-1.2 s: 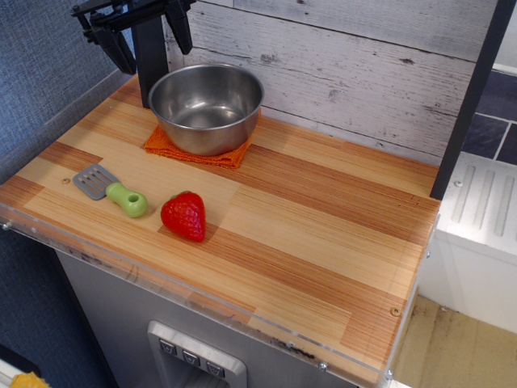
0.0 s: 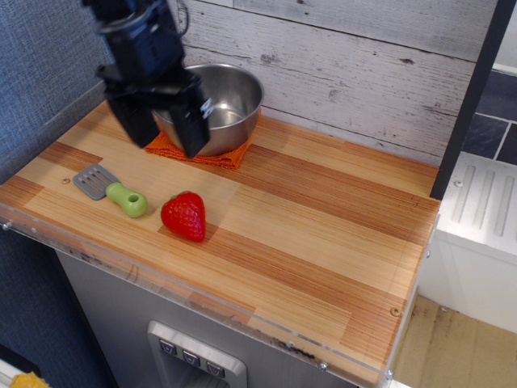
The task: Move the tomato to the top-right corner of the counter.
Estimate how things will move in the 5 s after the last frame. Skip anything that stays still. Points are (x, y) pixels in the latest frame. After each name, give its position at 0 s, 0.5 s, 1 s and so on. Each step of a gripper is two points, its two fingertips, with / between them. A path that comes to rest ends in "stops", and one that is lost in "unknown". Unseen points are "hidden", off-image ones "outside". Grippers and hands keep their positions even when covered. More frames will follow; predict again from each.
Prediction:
red toy strawberry: (185, 216) (185, 216) (185, 216) (185, 218) (195, 208) (230, 181) (302, 170) (359, 179) (368, 179) (359, 181) (358, 182)
black robot gripper: (145, 144)/(193, 154) (132, 179)/(168, 207) (162, 194)/(191, 225) (166, 203)/(195, 234) (177, 196)/(207, 228) (210, 166)/(241, 200) (284, 155)/(312, 189) (343, 166)/(368, 198) (351, 166)/(379, 201) (341, 178)/(370, 211) (340, 149)/(372, 182)

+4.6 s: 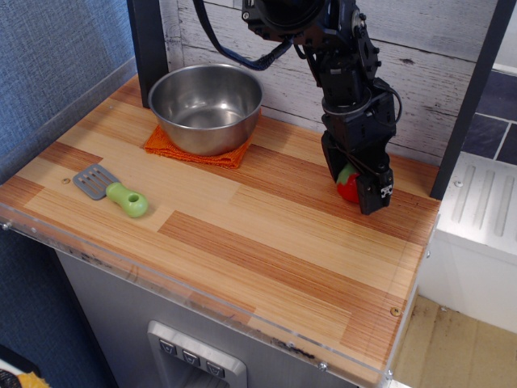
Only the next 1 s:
black robot gripper: (339, 181)/(368, 213) (341, 141)/(373, 175) (342, 101)/(377, 136)

